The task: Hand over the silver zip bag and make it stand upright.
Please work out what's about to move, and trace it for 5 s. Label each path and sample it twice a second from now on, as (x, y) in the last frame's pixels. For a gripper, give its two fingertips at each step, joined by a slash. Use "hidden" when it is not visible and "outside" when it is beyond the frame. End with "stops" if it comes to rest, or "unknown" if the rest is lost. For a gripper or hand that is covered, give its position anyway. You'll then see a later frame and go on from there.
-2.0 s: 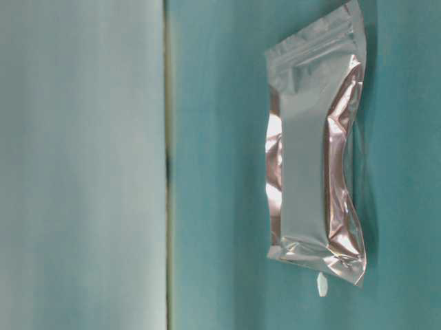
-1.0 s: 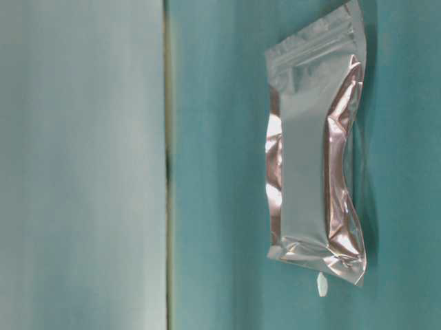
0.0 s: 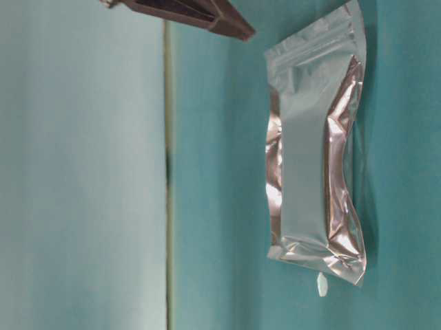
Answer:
silver zip bag: (314, 151) (314, 151) (314, 151) (313, 154) (303, 159) (250, 162) (200, 128) (179, 122) (189, 142) (191, 153) (188, 157)
left gripper: (252, 36)/(266, 0) (275, 74)/(292, 25) (292, 94)/(306, 47) (321, 90)/(320, 80) (295, 90)/(294, 84) (192, 109)/(190, 104) (131, 117)/(129, 113) (112, 129)/(110, 126) (123, 149)/(120, 146) (125, 160)/(122, 158) (121, 166)/(119, 164)

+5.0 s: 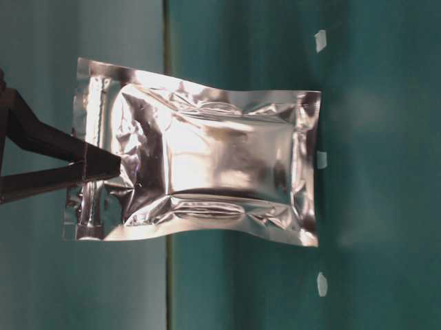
silver zip bag: (187, 157) (184, 161) (181, 163) (181, 162) (182, 160) (183, 157) (185, 161) (187, 165) (189, 163) (190, 162) (193, 159)
left gripper: (121, 166)/(118, 164) (118, 170)/(116, 168) (117, 173)/(115, 171) (120, 170)/(118, 169) (123, 168)/(121, 167) (125, 165)/(123, 164) (125, 170)/(123, 168) (124, 174)/(122, 172) (125, 173)/(123, 171) (125, 172)/(123, 170) (129, 168)/(127, 166)
right gripper: outside outside outside outside (181, 304)/(164, 283) (199, 261)/(181, 249) (238, 220)/(211, 216) (270, 187)/(235, 191) (287, 173)/(250, 181) (287, 151)/(262, 163) (291, 144)/(278, 155)

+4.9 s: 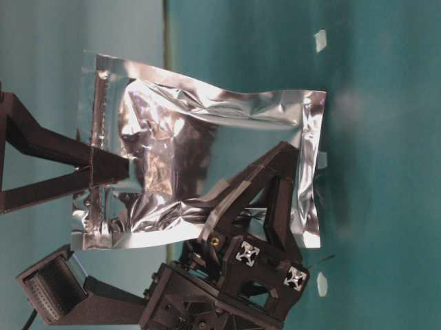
left gripper: (129, 168)/(127, 166) (131, 167)/(128, 165) (142, 159)/(137, 160) (137, 152)/(135, 157) (108, 132)/(112, 133) (79, 90)/(84, 78) (50, 49)/(56, 24) (52, 25)/(55, 0) (54, 16)/(57, 0) (56, 15)/(59, 0) (58, 14)/(61, 0)

